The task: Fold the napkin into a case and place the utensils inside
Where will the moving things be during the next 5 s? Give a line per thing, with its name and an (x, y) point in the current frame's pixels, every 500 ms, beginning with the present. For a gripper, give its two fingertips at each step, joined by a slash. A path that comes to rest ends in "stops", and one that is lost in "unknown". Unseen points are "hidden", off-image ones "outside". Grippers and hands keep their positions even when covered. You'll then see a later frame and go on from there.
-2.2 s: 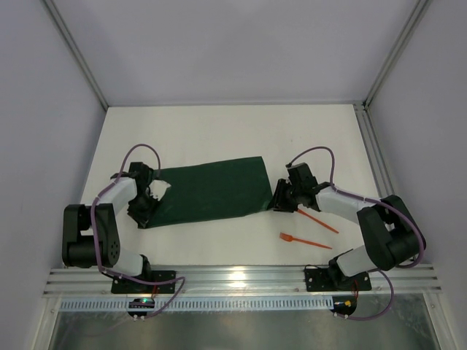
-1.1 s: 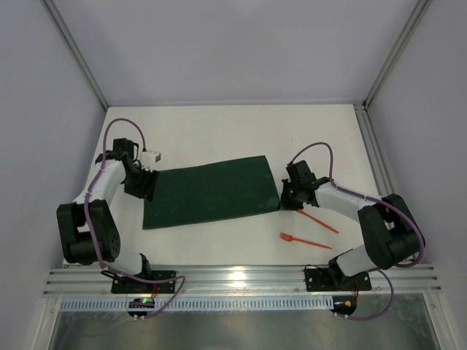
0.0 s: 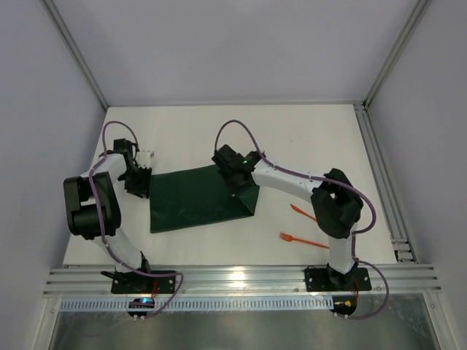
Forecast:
dark green napkin: (203, 198) (187, 198) (182, 201) (181, 201) (181, 201) (181, 201) (181, 201) (181, 201) (181, 201) (181, 201) (188, 206)
robot's left gripper: (145, 197)/(149, 197) (147, 197)/(147, 197) (150, 196)/(150, 196) (150, 196)/(150, 196) (149, 196)/(150, 196) (141, 197)/(147, 198) (138, 198)/(145, 198) (139, 205)/(146, 206) stops
robot's right gripper: (236, 192)/(236, 192) (176, 209)/(176, 209) (160, 216)/(160, 216) (151, 214)/(151, 214) (155, 223)/(155, 223) (151, 221)/(160, 212) (221, 167)/(227, 167) (214, 175)/(220, 176) (213, 174)/(217, 175) (213, 169)/(220, 170) (213, 174)/(215, 174)

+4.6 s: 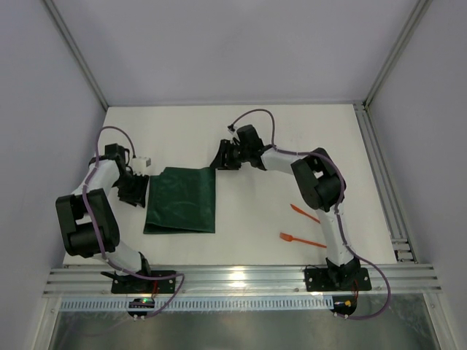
dark green napkin: (181, 201) (191, 208) (200, 214) (207, 218) (207, 218) (206, 218) (204, 218) (202, 219) (201, 219) (200, 217) (198, 216)
robot's left gripper: (138, 205)/(145, 206) (138, 206)/(145, 207) (146, 198)/(153, 199) (160, 204)/(168, 208) (169, 202)/(175, 205) (171, 201)/(173, 202) (169, 200)/(169, 200) (165, 206)/(165, 206) (165, 205)/(165, 205) (163, 204)/(163, 204) (156, 203)/(156, 203)
robot's right gripper: (210, 168)/(218, 170) (216, 177)/(216, 177) (247, 206)/(247, 206) (251, 203)/(262, 203) (233, 183)/(240, 181) (230, 184)/(234, 184) (227, 182)/(227, 182) (208, 166)/(214, 164) (203, 180)/(207, 178) (208, 177)/(208, 177) (208, 176)/(208, 176)

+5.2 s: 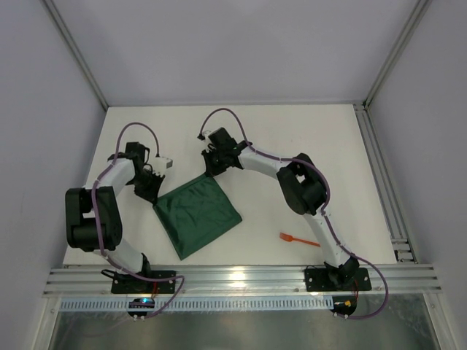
robot's left gripper: (156, 203)/(156, 203) (155, 197)/(155, 197) (156, 194)/(156, 194) (156, 191)/(156, 191) (157, 191)/(157, 191) (157, 184)/(157, 184) (156, 187)/(156, 187) (150, 184)/(156, 187) (151, 176)/(154, 178) (158, 200)/(161, 201) (159, 198)/(162, 199)
robot's right gripper: (208, 176)/(208, 176) (211, 176)/(211, 176) (214, 176)/(216, 175) (212, 168)/(216, 166) (213, 174)/(215, 173) (214, 174)/(214, 174) (215, 174)/(215, 174) (215, 171)/(219, 168) (215, 193)/(215, 193) (220, 225)/(220, 225) (230, 222)/(230, 222)

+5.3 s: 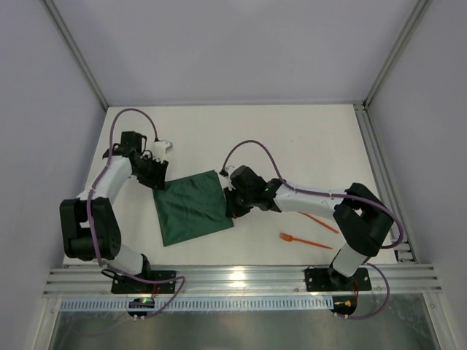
robot's left gripper: (160, 186)/(165, 189) (169, 229)/(172, 233) (166, 236)/(169, 239) (165, 203)/(170, 207) (150, 197)/(156, 198) stops
robot's right gripper: (228, 215)/(228, 215) (211, 173)/(211, 173) (211, 176)/(211, 176) (215, 168)/(216, 168) (217, 171)/(220, 171) (215, 172)/(217, 172) (214, 172)/(214, 172) (213, 174)/(213, 174) stops

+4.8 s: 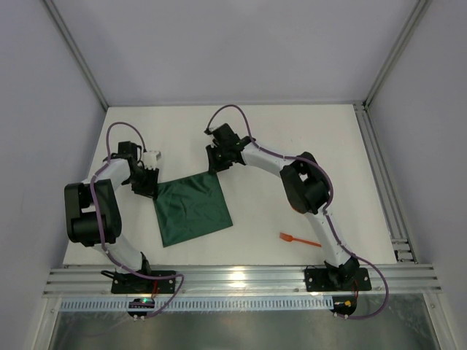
robot's left gripper: (153, 197)/(157, 197) (153, 197)/(157, 197) (152, 195)/(157, 196) (149, 194)/(155, 195) (148, 194)/(153, 195) (149, 194)/(153, 194) (151, 194)/(154, 195) (151, 194)/(154, 194) (145, 190)/(150, 190) (145, 185)/(152, 185) (151, 188)/(158, 189)
robot's right gripper: (210, 174)/(212, 173) (212, 175)/(212, 175) (208, 172)/(208, 172) (203, 183)/(203, 183) (188, 202)/(188, 202) (176, 220)/(176, 220) (166, 231)/(166, 231) (169, 237)/(169, 237) (169, 240)/(169, 240) (167, 244)/(167, 244) (169, 246)/(169, 246)

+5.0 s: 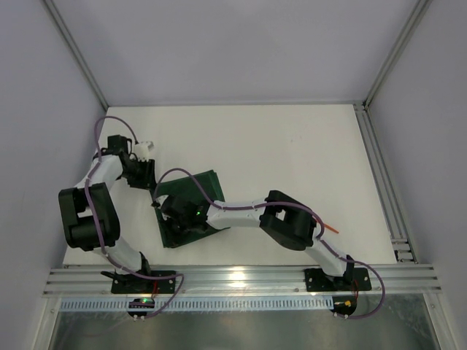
robot's left gripper: (150, 188)/(157, 189) (153, 190)/(156, 191) (152, 190)/(156, 190) (151, 189)/(155, 189) (148, 183)/(154, 184) (163, 216)/(168, 219) (160, 216)/(165, 219) (160, 215)/(165, 218) (161, 215)/(165, 218) (161, 215)/(165, 218) (165, 207)/(172, 213)
robot's right gripper: (169, 246)/(169, 246) (165, 248)/(170, 244) (180, 233)/(185, 229) (213, 222)/(213, 222) (211, 223)/(211, 223) (211, 225)/(211, 225) (218, 215)/(227, 213) (226, 224)/(237, 223) stops

